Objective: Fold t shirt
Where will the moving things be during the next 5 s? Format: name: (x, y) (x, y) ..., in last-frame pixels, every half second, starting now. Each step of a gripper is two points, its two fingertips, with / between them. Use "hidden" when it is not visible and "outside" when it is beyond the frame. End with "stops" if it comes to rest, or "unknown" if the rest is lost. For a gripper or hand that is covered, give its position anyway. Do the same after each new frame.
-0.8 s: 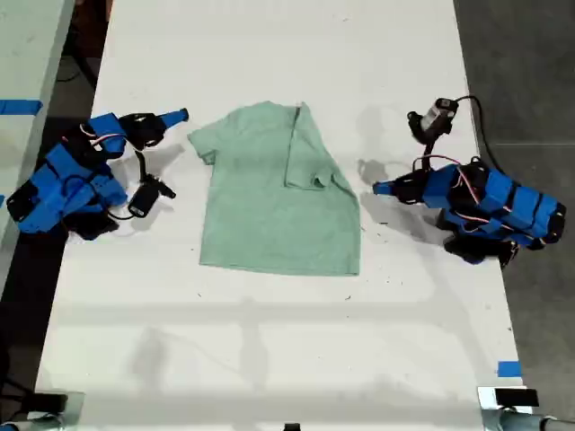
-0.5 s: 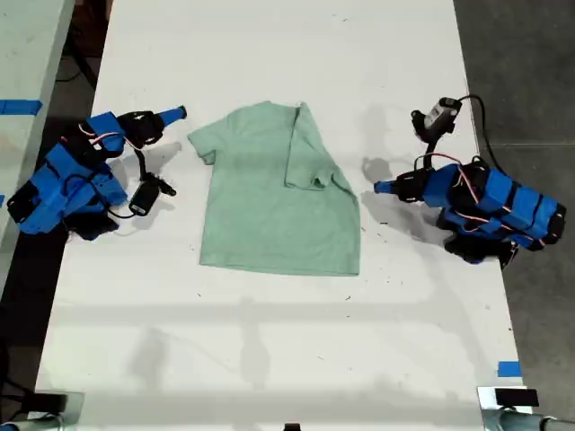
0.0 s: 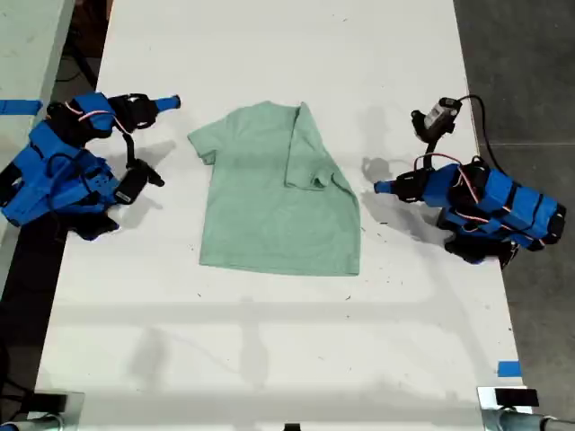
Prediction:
robot's left gripper: (179, 95)/(179, 95) (204, 93)/(218, 94) (194, 113)/(205, 113) (199, 122)/(208, 122) (199, 127)/(200, 127) (241, 111)/(241, 111) (273, 142)/(284, 149) (193, 54)/(193, 54) (187, 124)/(187, 124) stops

